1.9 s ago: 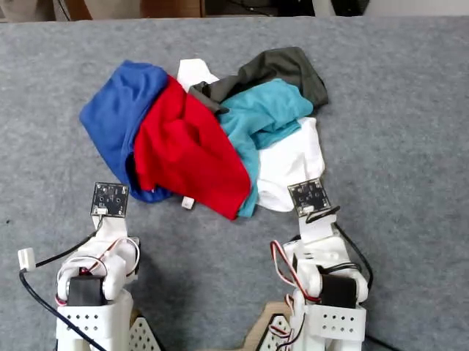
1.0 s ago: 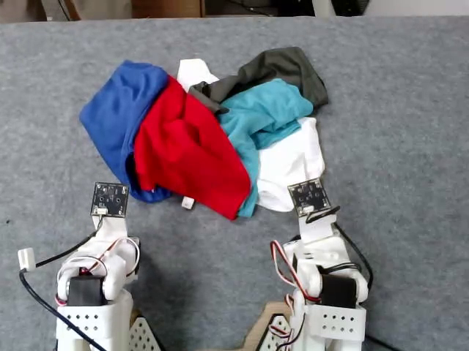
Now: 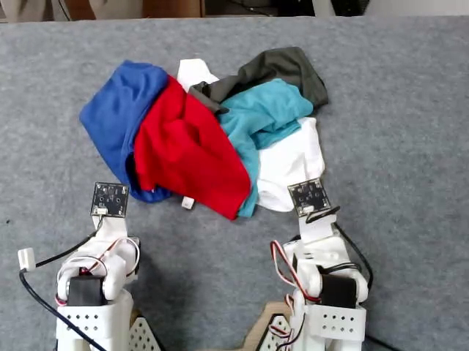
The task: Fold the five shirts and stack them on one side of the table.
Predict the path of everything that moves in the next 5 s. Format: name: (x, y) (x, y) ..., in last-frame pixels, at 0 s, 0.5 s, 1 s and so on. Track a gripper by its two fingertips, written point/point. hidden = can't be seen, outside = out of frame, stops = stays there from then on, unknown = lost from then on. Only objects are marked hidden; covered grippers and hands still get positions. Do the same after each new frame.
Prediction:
red shirt: (189, 152) (189, 152) (189, 152) (189, 152) (189, 152) (189, 152) (189, 152) (189, 152) (189, 152) (186, 151) (210, 121)
left gripper: (115, 237)/(122, 238) (115, 237)/(122, 238) (116, 233)/(124, 234) (88, 202)/(96, 203) (68, 176)/(77, 175) (87, 163)/(95, 162) (84, 162)/(92, 160) (57, 178)/(65, 176) (50, 186)/(58, 184) (51, 187)/(59, 185) (51, 187)/(67, 184)
right gripper: (317, 235)/(309, 238) (317, 235)/(309, 238) (317, 235)/(309, 238) (317, 235)/(309, 238) (317, 232)/(309, 235) (317, 217)/(305, 220) (308, 197)/(292, 201) (260, 159)/(239, 168) (213, 139)/(193, 149) (196, 129)/(184, 135) (248, 98)/(240, 100)

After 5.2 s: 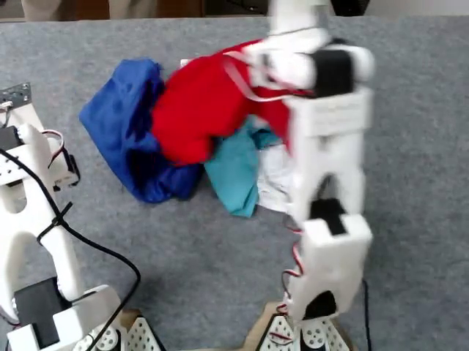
red shirt: (229, 102) (346, 106) (432, 174) (425, 177) (415, 179) (406, 180) (392, 182) (375, 181) (364, 179) stops
royal blue shirt: (144, 133) (144, 133) (144, 133) (144, 133) (142, 132) (120, 132) (93, 135) (73, 140) (73, 140) (73, 140) (69, 142)
teal shirt: (252, 136) (252, 136) (252, 136) (252, 136) (254, 135) (182, 130) (106, 133) (45, 132) stops
dark olive shirt: (268, 79) (268, 79) (268, 79) (268, 79) (268, 79) (235, 79) (196, 79) (165, 79) (165, 79) (163, 78) (144, 69)
white shirt: (261, 140) (261, 140) (261, 140) (261, 140) (261, 140) (246, 146) (238, 147) (232, 148) (232, 148) (227, 145) (172, 127)
left gripper: (51, 187)/(73, 183) (106, 158)/(141, 153) (189, 151)/(224, 148) (215, 146)/(245, 148) (217, 142)/(224, 143) (147, 121)/(161, 118) (87, 112)/(111, 101) (64, 98)/(100, 82) (179, 116)/(215, 110) (184, 120)/(197, 119) (120, 107)/(127, 106)
right gripper: (284, 82)/(276, 82) (415, 99)/(407, 96) (468, 149)/(464, 145) (454, 151)/(448, 147) (437, 148)/(431, 144) (425, 147)/(418, 143) (404, 145)/(397, 142) (380, 143)/(372, 141) (339, 149)/(332, 148) (336, 150)/(328, 149) (335, 151)/(328, 149)

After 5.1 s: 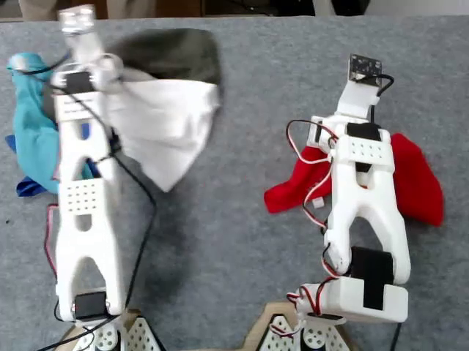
red shirt: (364, 179) (363, 179) (349, 175) (293, 164) (238, 150) (260, 144) (256, 150) (183, 143) (234, 154) (258, 152) (267, 151)
royal blue shirt: (67, 142) (51, 155) (48, 165) (48, 165) (48, 165) (31, 168) (15, 177) (15, 180) (13, 184) stops
teal shirt: (45, 132) (19, 143) (12, 158) (16, 163) (15, 164) hidden hidden hidden hidden hidden hidden
dark olive shirt: (139, 67) (55, 59) (27, 67) (31, 66) (31, 66) (26, 64) stops
white shirt: (158, 123) (80, 107) (56, 113) (59, 114) (59, 115) (40, 117) (31, 123) (32, 128) stops
left gripper: (103, 104)/(111, 102) (24, 114)/(31, 110) outside outside (76, 126)/(113, 117) (35, 159)/(57, 149) (31, 159)/(38, 155) (53, 148)/(62, 145) (85, 167)/(93, 165) (126, 186)/(134, 186) (149, 181)/(171, 176)
right gripper: (335, 151)/(328, 149) (333, 151)/(326, 149) (314, 150)/(306, 149) (264, 138)/(256, 139) (249, 110)/(242, 112) (282, 107)/(275, 108) (256, 111)/(249, 113) (196, 86)/(188, 91) (256, 105)/(249, 108) (315, 139)/(306, 140) (370, 151)/(349, 149)

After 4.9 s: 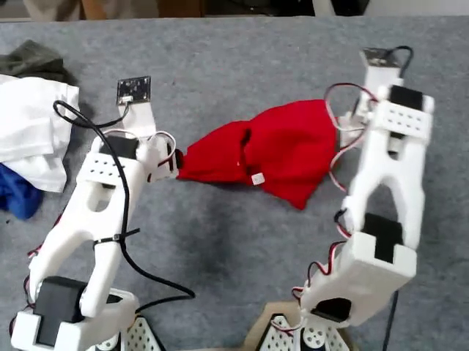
red shirt: (267, 151) (267, 151) (267, 151) (267, 151) (267, 151) (265, 151) (260, 146) (202, 128) (213, 135) (236, 150) (256, 157)
left gripper: (149, 180)/(170, 175) (149, 186)/(173, 178) (123, 195)/(138, 187) (103, 197)/(117, 189) (92, 195)/(106, 187) (87, 195)/(101, 186) stops
right gripper: (368, 148)/(347, 146) (377, 165)/(355, 161) (295, 143)/(270, 149) (218, 137)/(198, 151) (207, 152)/(187, 165) (200, 158)/(190, 165) (192, 132)/(185, 136) (177, 81)/(170, 86) (209, 65)/(201, 71) (278, 99)/(271, 102) (324, 127)/(317, 127)

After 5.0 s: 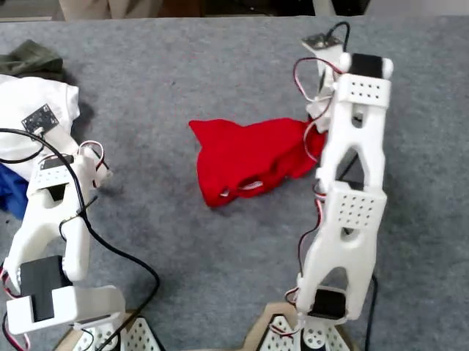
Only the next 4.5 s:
red shirt: (256, 157) (277, 159) (277, 160) (276, 161) (276, 162) (276, 162) (276, 162) (275, 163) stops
left gripper: (87, 195)/(101, 186) (114, 178)/(129, 171) (124, 185)/(138, 180) (133, 192)/(148, 189) (143, 199)/(157, 197) (135, 198)/(148, 195) (131, 197)/(145, 197) (128, 198)/(142, 197) (125, 198)/(139, 197) (122, 199)/(136, 197)
right gripper: (324, 127)/(317, 127) (377, 158)/(366, 154) (348, 166)/(337, 163) (319, 174)/(308, 173) (290, 181)/(278, 183) (344, 187)/(330, 185) (349, 191)/(333, 188) (351, 198)/(335, 196) (357, 207)/(339, 204) (362, 215)/(344, 213)

